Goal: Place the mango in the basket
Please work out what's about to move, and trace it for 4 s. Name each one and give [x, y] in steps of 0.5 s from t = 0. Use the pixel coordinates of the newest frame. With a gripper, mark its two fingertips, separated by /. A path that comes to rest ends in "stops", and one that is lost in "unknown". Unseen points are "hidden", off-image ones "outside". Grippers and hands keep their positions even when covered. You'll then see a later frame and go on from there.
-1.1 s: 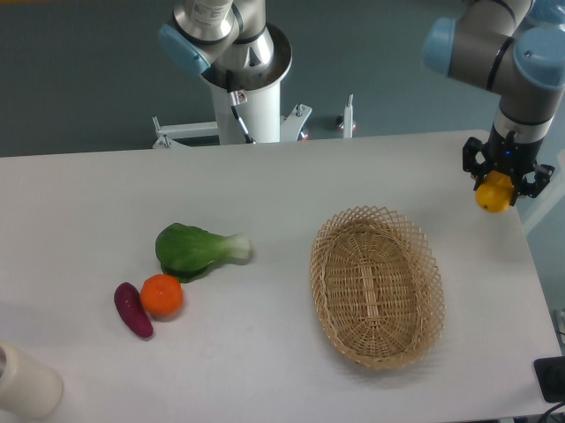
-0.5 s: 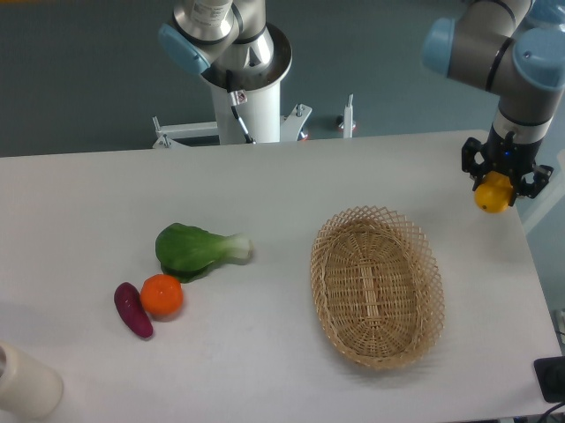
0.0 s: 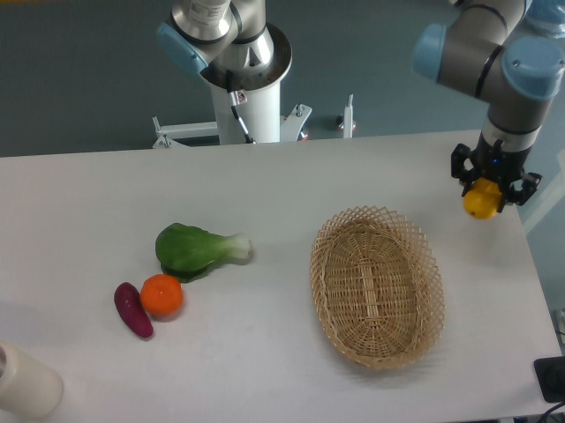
yellow mango: [483, 198] [450, 224] [410, 256] [383, 279] [384, 298] [383, 290] stops
gripper: [495, 204]/[473, 195] [463, 230]/[440, 221] [422, 257]/[399, 249] [393, 285]/[369, 277] [405, 291]/[358, 277] [414, 286]/[364, 272] [468, 253]/[416, 239] [510, 220]/[461, 201] [522, 206]/[474, 186]

